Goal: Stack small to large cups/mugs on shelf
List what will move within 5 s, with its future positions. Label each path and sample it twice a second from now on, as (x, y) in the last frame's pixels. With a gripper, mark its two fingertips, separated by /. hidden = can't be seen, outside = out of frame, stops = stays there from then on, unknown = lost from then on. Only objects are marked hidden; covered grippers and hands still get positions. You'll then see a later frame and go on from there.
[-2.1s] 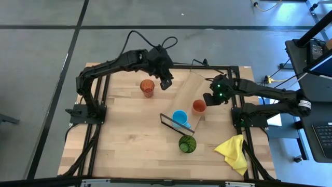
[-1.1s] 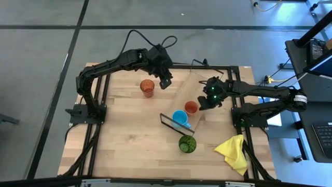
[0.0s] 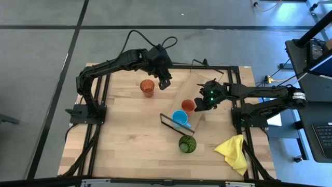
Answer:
translucent orange tumbler: (147, 88) (147, 88) (147, 88) (147, 88) (147, 88) (147, 88) (147, 88) (147, 88) (147, 88) (148, 86) (158, 81)
robot's left gripper: (171, 76)/(172, 78) (171, 76)/(172, 78) (171, 75)/(171, 78) (168, 73)/(168, 76) (158, 67)/(158, 70) (142, 77)/(144, 82) (146, 77)/(147, 81) (146, 76)/(147, 81) (143, 80)/(145, 84) (145, 82)/(145, 83) (156, 74)/(156, 74)
robot's right gripper: (194, 111)/(194, 111) (194, 110)/(194, 110) (193, 112)/(194, 112) (186, 102)/(186, 101) (187, 86)/(186, 85) (187, 82)/(187, 79) (187, 78)/(187, 76) (188, 76)/(188, 74) (188, 76)/(188, 75) (188, 75)/(188, 73) (200, 56)/(201, 56)

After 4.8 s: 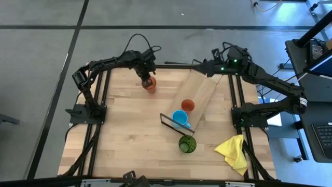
translucent orange tumbler: (149, 85) (171, 75) (188, 85) (192, 88) (191, 92) (190, 94) (192, 92) (192, 91) (191, 92) (191, 94) (191, 94)
robot's left gripper: (149, 79)/(149, 79) (168, 69)/(169, 69) (185, 78)/(185, 79) (189, 82)/(189, 82) (189, 85)/(189, 86) (187, 88)/(187, 88) (190, 86)/(190, 86) (190, 86)/(190, 86) (190, 86)/(191, 87) (190, 86)/(191, 87) (191, 88)/(192, 90)
robot's right gripper: (191, 67)/(191, 67) (214, 51)/(217, 52) (229, 57)/(233, 58) (230, 62)/(234, 63) (219, 67)/(222, 68) (207, 83)/(211, 83) (206, 90)/(209, 90) (207, 89)/(207, 89) stops

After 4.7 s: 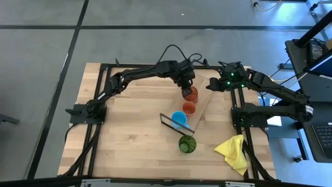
robot's left gripper: (190, 89)/(191, 90) (191, 87)/(192, 89) (189, 80)/(190, 82) (184, 88)/(185, 89) (186, 88)/(187, 90) (183, 82)/(184, 83) (186, 78)/(186, 80) (184, 76)/(185, 78) (185, 78)/(185, 81) stops
robot's right gripper: (206, 88)/(206, 88) (206, 88)/(207, 88) (207, 91)/(207, 91) (207, 95)/(207, 95) (205, 97)/(205, 97) (203, 109)/(203, 109) (200, 114)/(200, 114) (196, 116)/(196, 116) (193, 115)/(193, 115) (194, 114)/(194, 114) (198, 115)/(198, 115)

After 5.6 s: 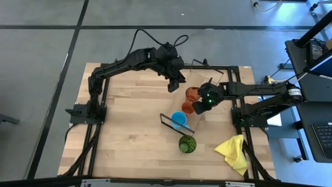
tall green tumbler: (187, 144) (187, 144) (187, 144) (187, 144) (187, 144) (187, 144) (187, 144) (192, 139) (199, 130) (206, 121) (209, 94)
robot's left gripper: (185, 79)/(185, 82) (185, 79)/(185, 82) (185, 79)/(185, 82) (185, 79)/(185, 82) (185, 79)/(185, 81) (178, 67)/(178, 70) (166, 51)/(166, 53) (164, 49)/(164, 51) stops
robot's right gripper: (195, 111)/(195, 111) (196, 114)/(196, 114) (194, 114)/(194, 114) (193, 115)/(193, 115) (205, 120)/(205, 120) (207, 133)/(209, 132) (193, 142)/(198, 141) (192, 145)/(196, 145) (197, 144)/(198, 144) (219, 118)/(219, 118) (217, 89)/(217, 89)

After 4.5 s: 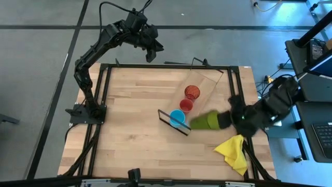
tall green tumbler: (206, 121) (209, 94) (212, 68) (201, 66) (202, 71) (203, 77) stops
robot's left gripper: (163, 47)/(163, 49) (163, 47)/(163, 49) (163, 47)/(163, 49) (163, 50)/(164, 53) (164, 53)/(164, 55) (164, 53)/(164, 55) (164, 52)/(165, 55) (164, 52)/(164, 54) (164, 52)/(164, 54) (164, 52)/(165, 54) (168, 56)/(169, 58)
robot's right gripper: (219, 118)/(219, 118) (217, 89)/(217, 89) (223, 68)/(223, 68) (209, 64)/(209, 64) (208, 67)/(208, 67) (209, 70)/(209, 70) (208, 75)/(208, 75) (208, 74)/(208, 74) (206, 75)/(209, 74) (207, 70)/(210, 69) (212, 61)/(214, 60)

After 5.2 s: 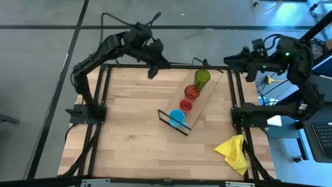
robot's left gripper: (170, 65)/(170, 67) (168, 72)/(168, 74) (134, 76)/(134, 79) (120, 86)/(119, 89) (121, 87)/(121, 89) (131, 98)/(131, 100) stops
robot's right gripper: (222, 61)/(222, 58) (212, 94)/(209, 90) (233, 101)/(231, 96) (231, 107)/(229, 103) (220, 109)/(218, 104) (213, 111)/(211, 107) stops

